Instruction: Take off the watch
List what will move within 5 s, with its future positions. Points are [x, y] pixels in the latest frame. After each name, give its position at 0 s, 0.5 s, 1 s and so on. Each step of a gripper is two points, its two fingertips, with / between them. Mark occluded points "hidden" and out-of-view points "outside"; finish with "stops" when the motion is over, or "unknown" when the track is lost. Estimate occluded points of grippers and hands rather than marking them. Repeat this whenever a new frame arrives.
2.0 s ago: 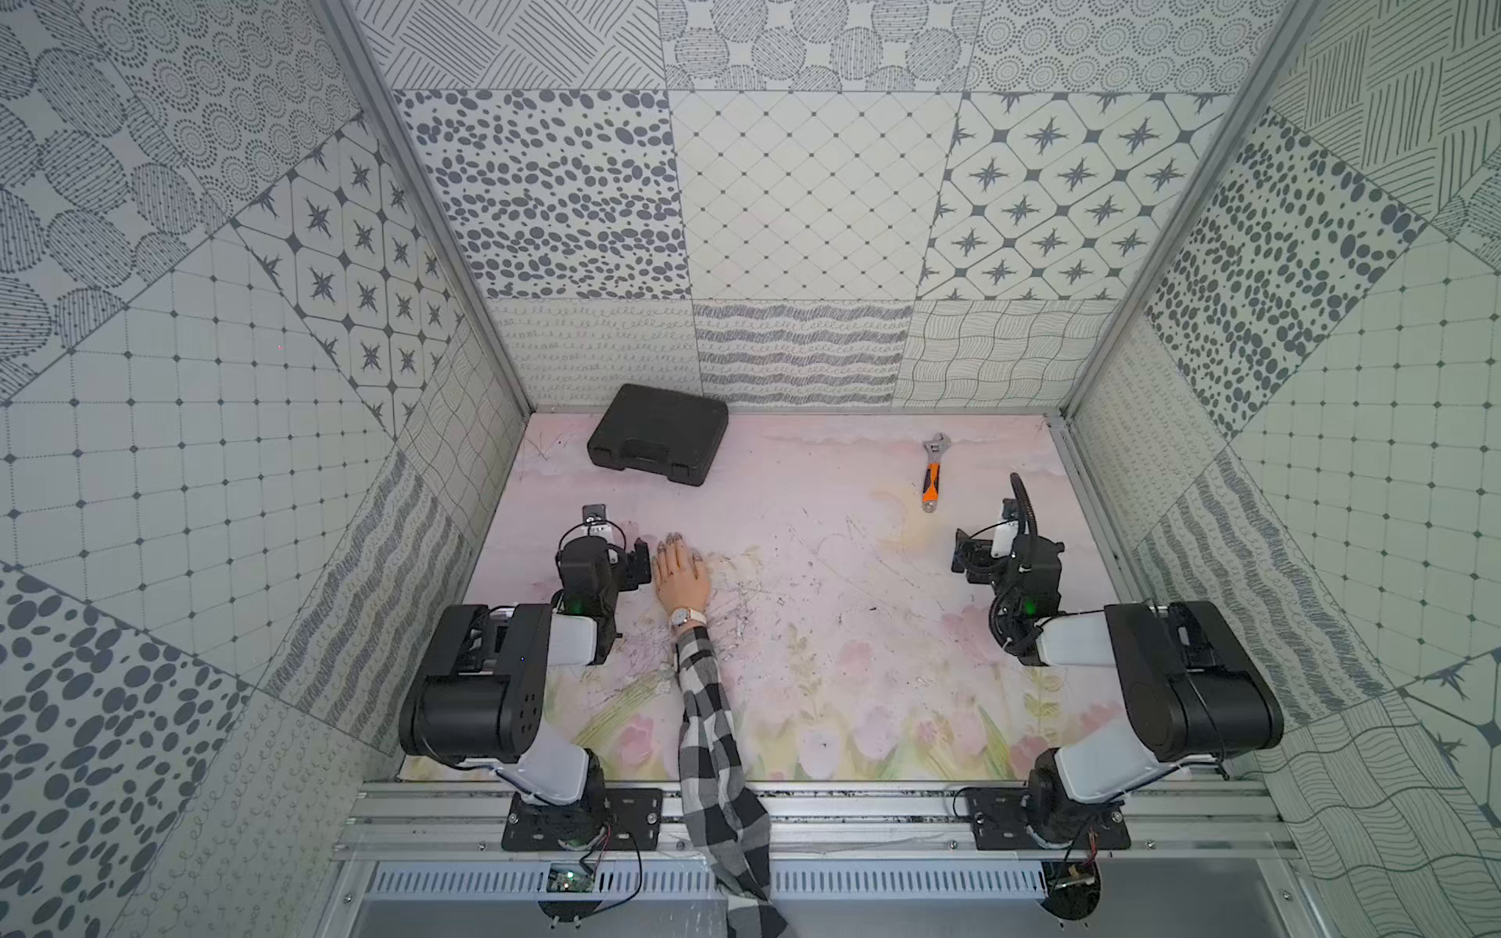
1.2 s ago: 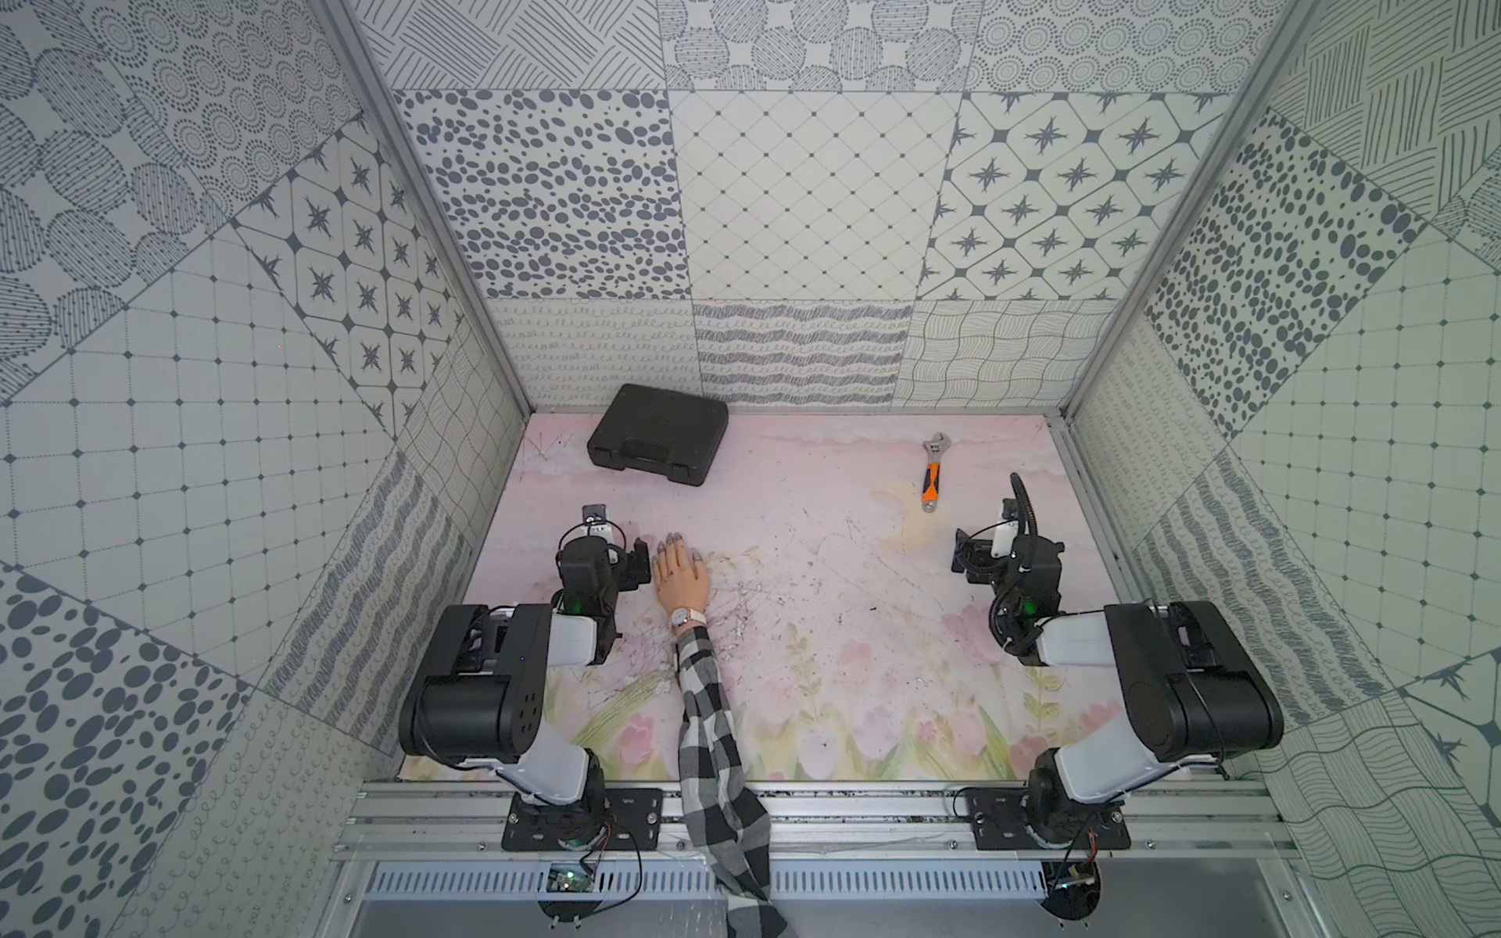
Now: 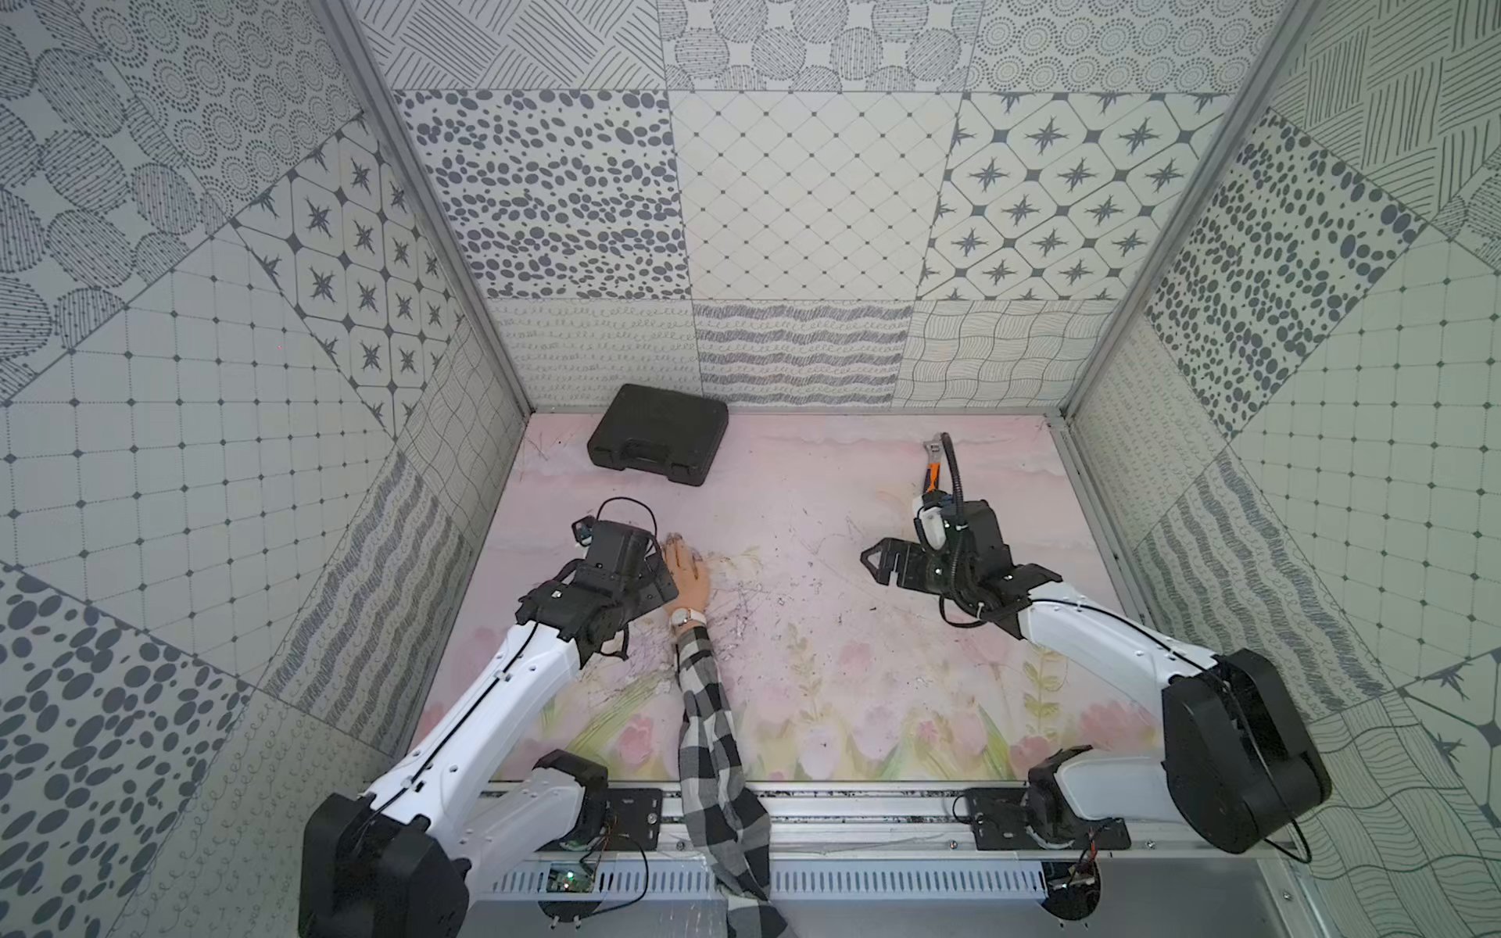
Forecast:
mannequin arm in plaid sleeve: [708, 722] [708, 722] [708, 722] [712, 722] [713, 721] [747, 715] [776, 715] [797, 714] [837, 716] [896, 722] [861, 722]
white wristwatch: [687, 617] [690, 617] hidden hidden hidden hidden hidden [833, 603] [852, 605] [882, 624] [837, 621]
robot's left gripper: [602, 604]/[659, 575] [635, 672]/[692, 643] [665, 673]/[722, 649] [676, 678]/[727, 657] [687, 667]/[716, 656] [748, 644]/[777, 638] [784, 643]/[814, 639] [782, 639]/[833, 630] [733, 604]/[790, 585] [683, 616]/[737, 590] [660, 625]/[714, 596]
robot's right gripper: [864, 556]/[908, 565] [802, 563]/[842, 577] [795, 559]/[835, 575] [792, 569]/[831, 584] [790, 572]/[829, 586] [790, 567]/[821, 588] [793, 563]/[814, 582] [815, 573]/[824, 581] [863, 566]/[877, 570] [869, 595]/[883, 593] [826, 596]/[839, 594]

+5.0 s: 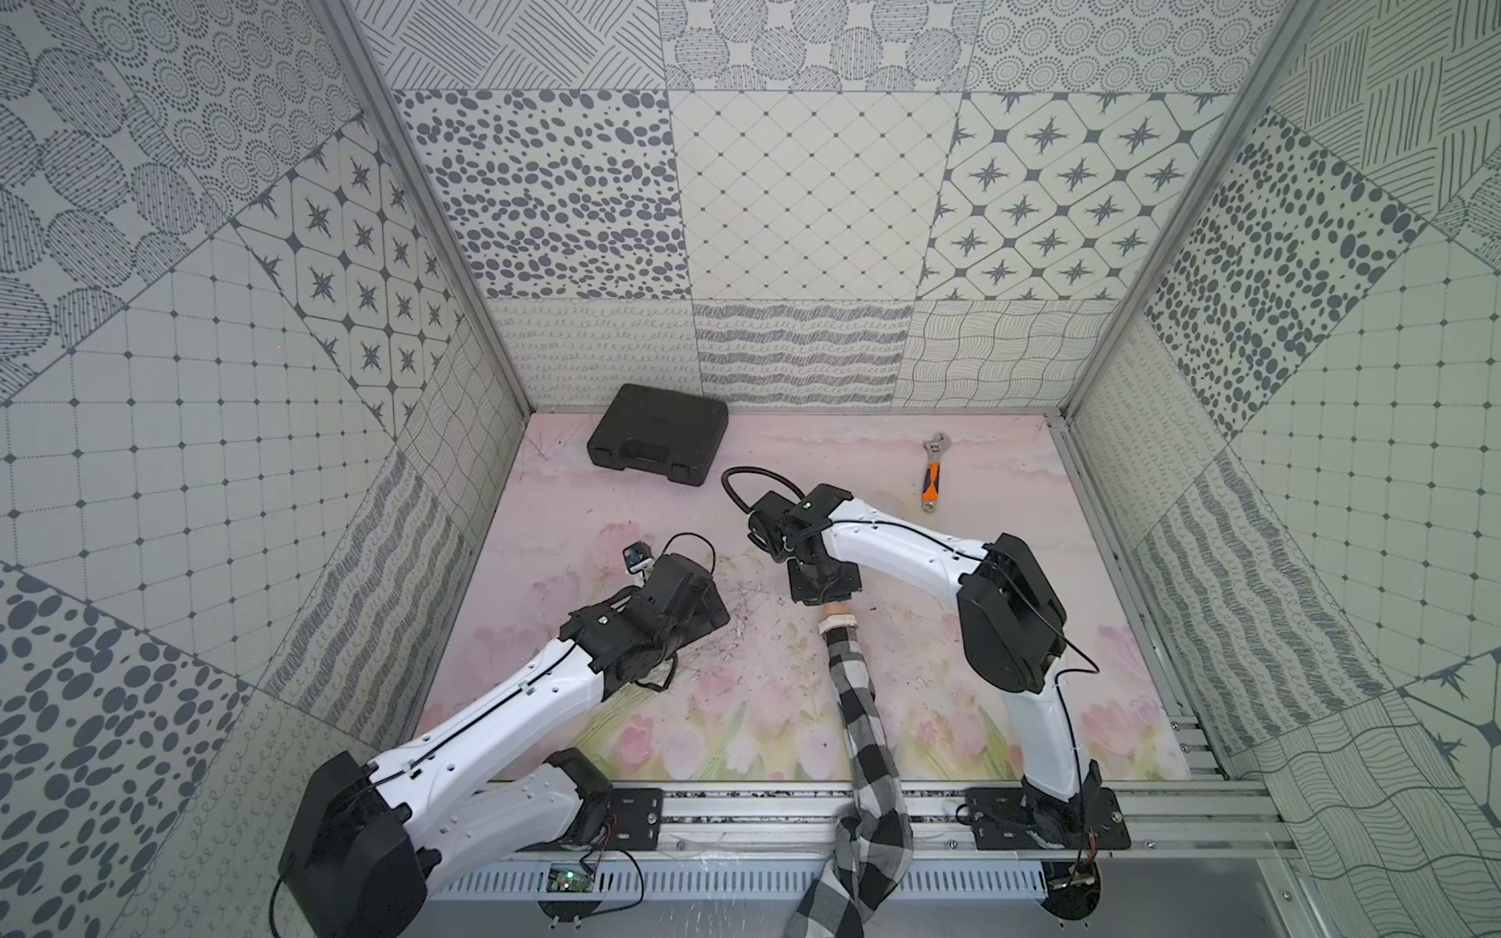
robot's left gripper: [660, 625]/[714, 596] [658, 627]/[713, 598] [670, 618]/[725, 592] [724, 612]/[773, 589] [739, 617]/[780, 595] [737, 623]/[777, 600] [738, 622]/[778, 599] [738, 622]/[778, 600] [756, 625]/[796, 604] [770, 631]/[810, 613] [759, 644]/[800, 626]
robot's right gripper: [826, 596]/[839, 594] [771, 585]/[811, 585] [818, 556]/[857, 572] [822, 594]/[855, 602] [806, 607]/[837, 609] [803, 614]/[831, 614] [805, 617]/[826, 617] [812, 616]/[817, 616] stops

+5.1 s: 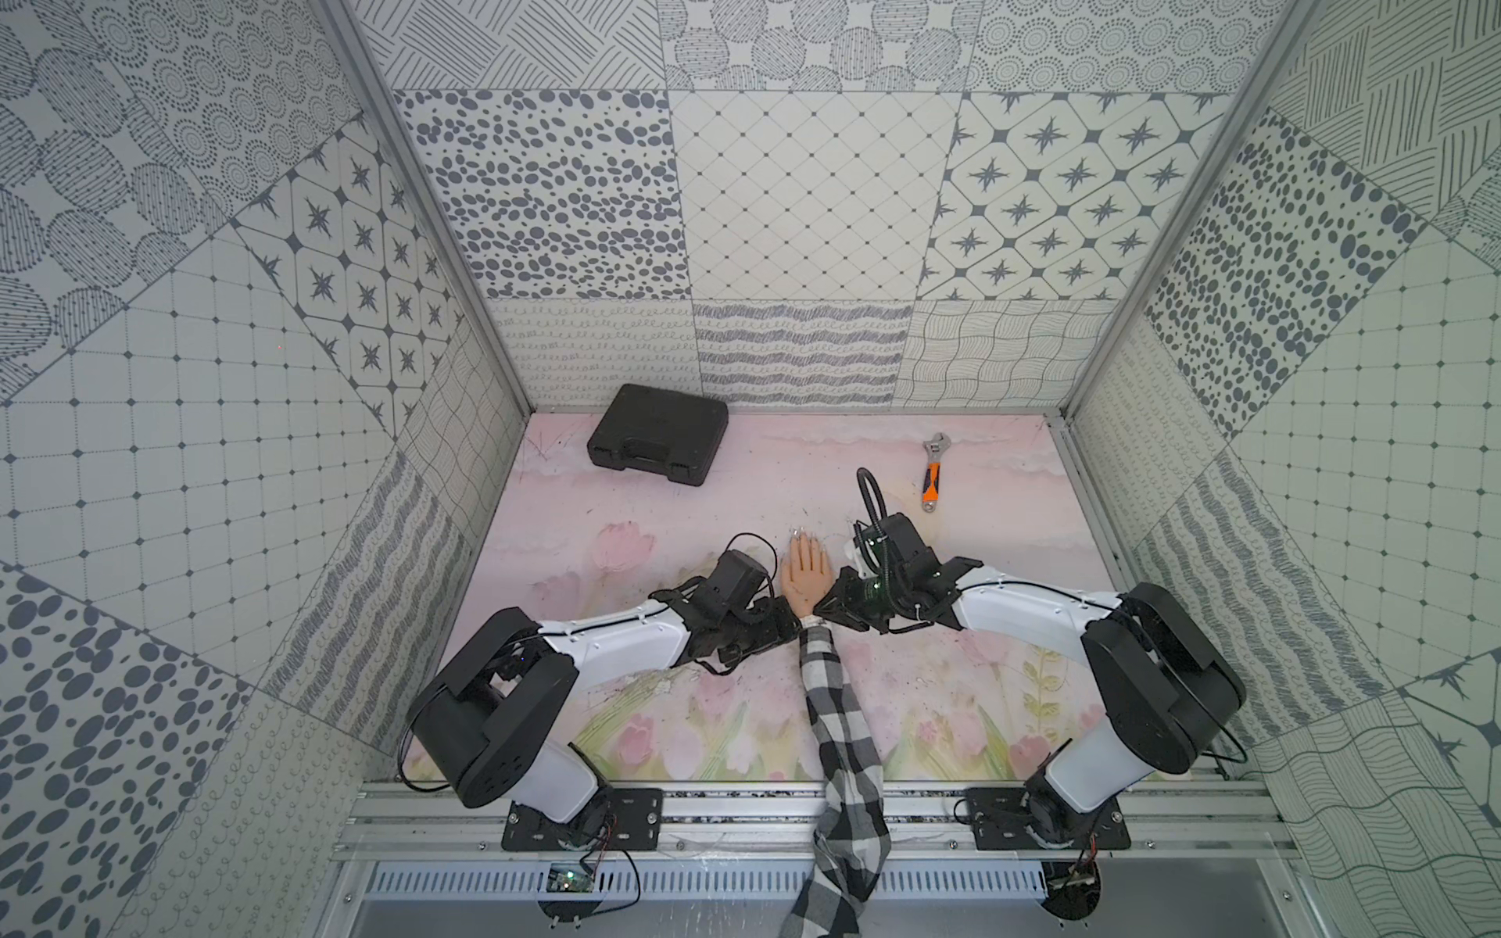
robot's right gripper: [814, 610]/[821, 615] [815, 606]/[843, 614] [812, 613]/[837, 616] [817, 616]/[821, 617] [819, 614]/[822, 614] [821, 612]/[823, 613] [819, 598]/[830, 607] [823, 593]/[848, 598] [813, 606]/[838, 608] [810, 612]/[829, 613] [814, 617]/[823, 617]

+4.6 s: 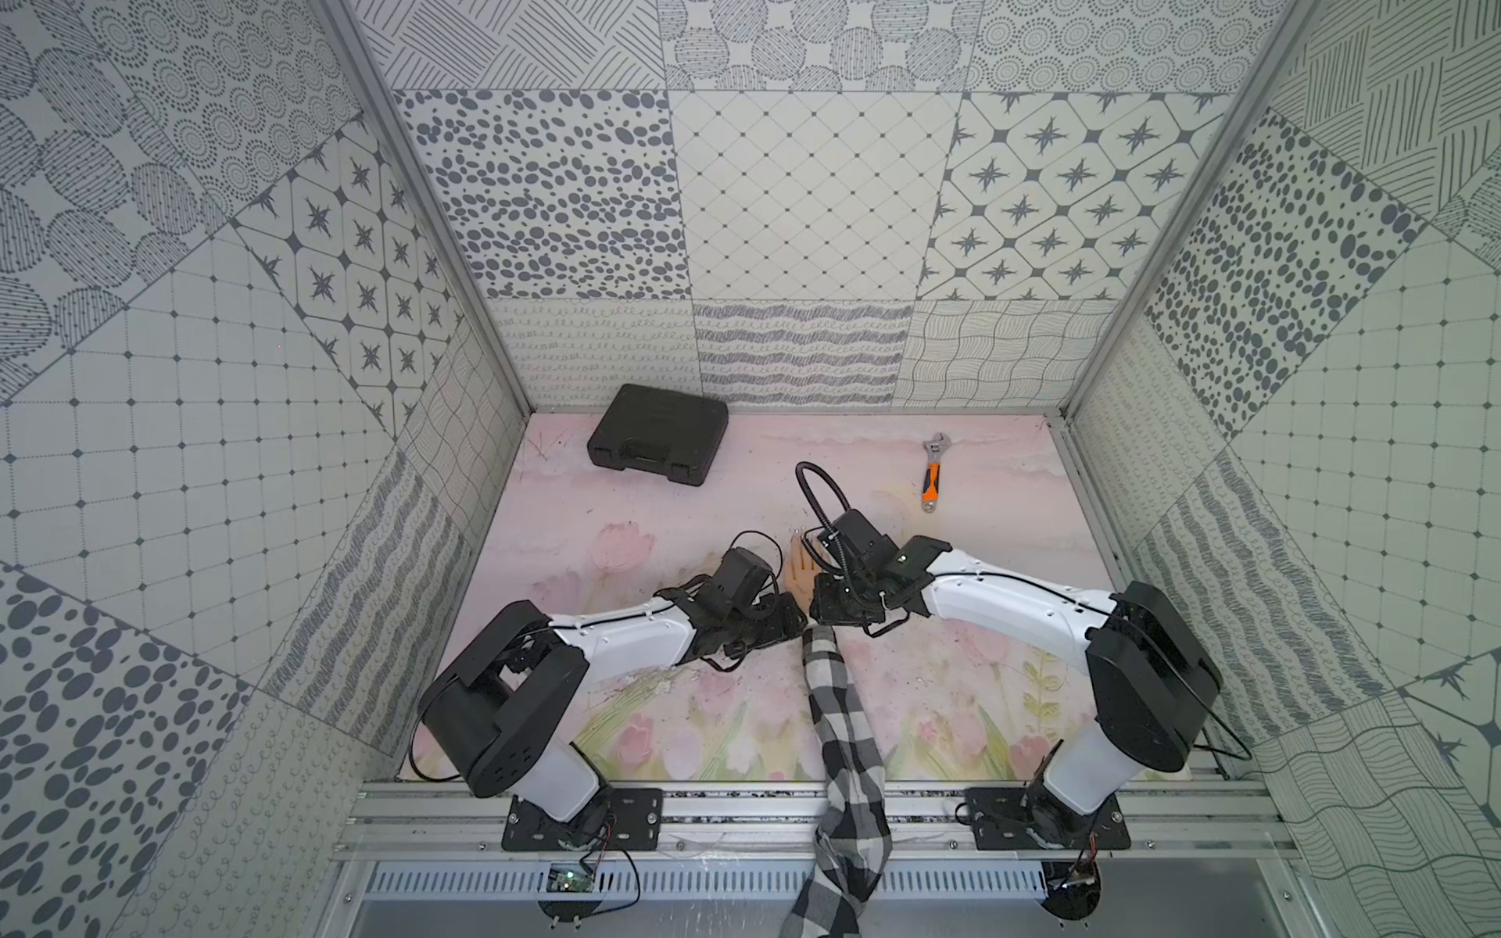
robot's right gripper: [810, 612]/[829, 613] [815, 617]/[821, 618] [815, 617]/[820, 617] [815, 616]/[820, 617] [819, 614]/[823, 617] [827, 583]/[842, 597] [824, 598]/[851, 600] [812, 609]/[839, 606] [806, 617]/[823, 615] [816, 614]/[818, 614] [818, 613]/[820, 614]

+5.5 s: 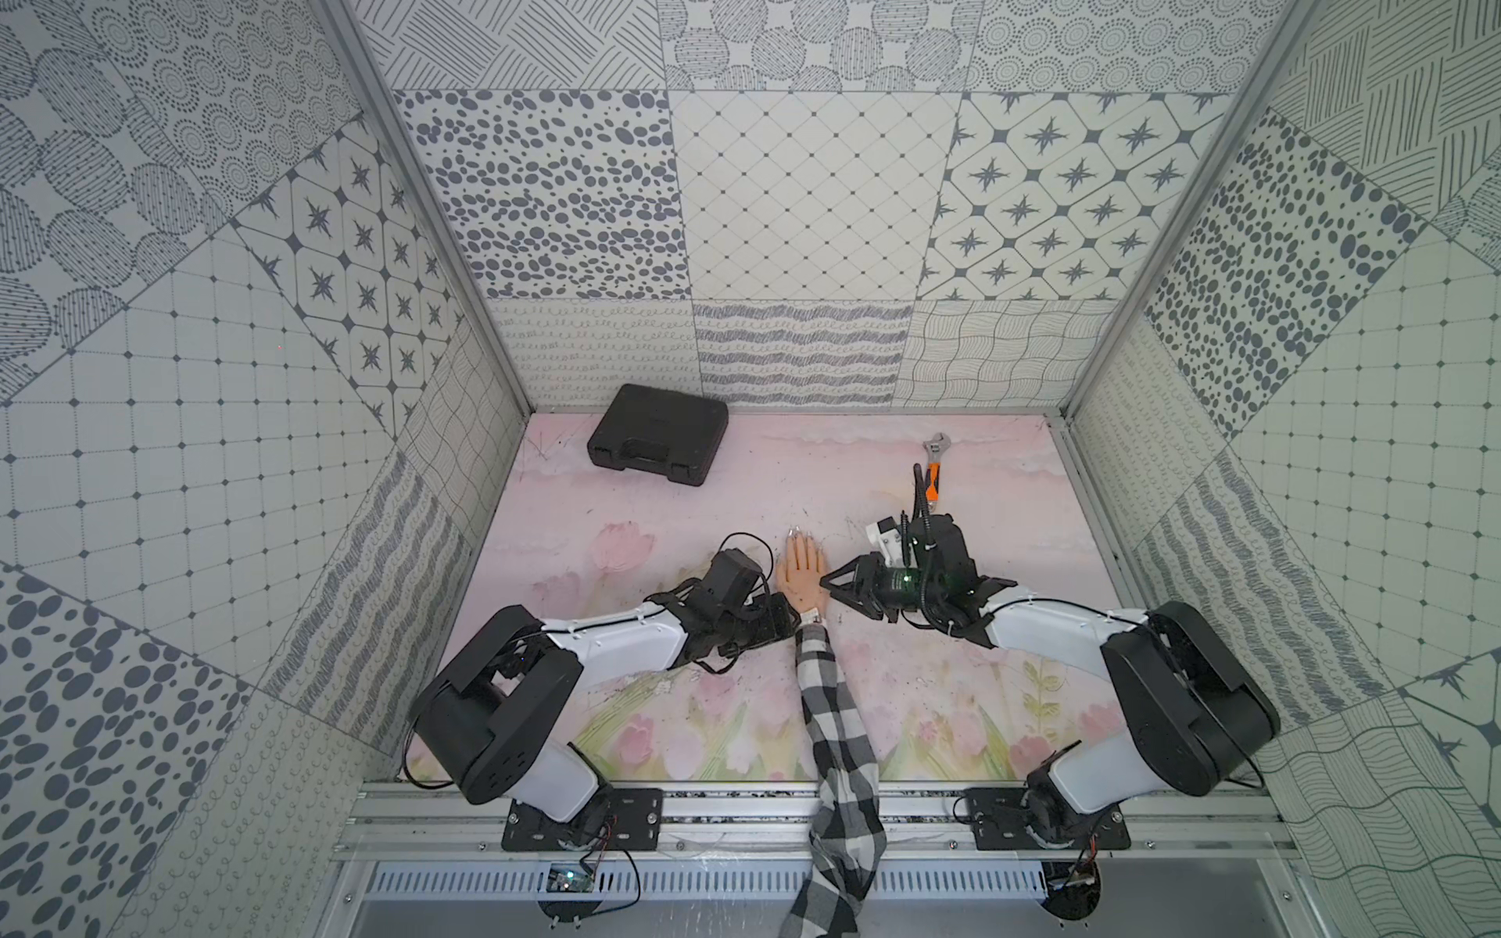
robot's left gripper: [760, 634]/[797, 620] [744, 631]/[788, 615] [730, 628]/[774, 610] [729, 629]/[772, 611] [729, 629]/[773, 612] [730, 631]/[773, 614] [741, 628]/[782, 610] [769, 628]/[809, 612] [765, 636]/[805, 621] [766, 636]/[806, 621] [752, 628]/[792, 611]
robot's right gripper: [820, 582]/[830, 593] [814, 585]/[841, 576] [807, 617]/[829, 597] [803, 629]/[820, 608] [803, 630]/[818, 610] [811, 622]/[815, 615] [811, 622]/[815, 617] [813, 622]/[816, 617] [824, 610]/[826, 608] stops

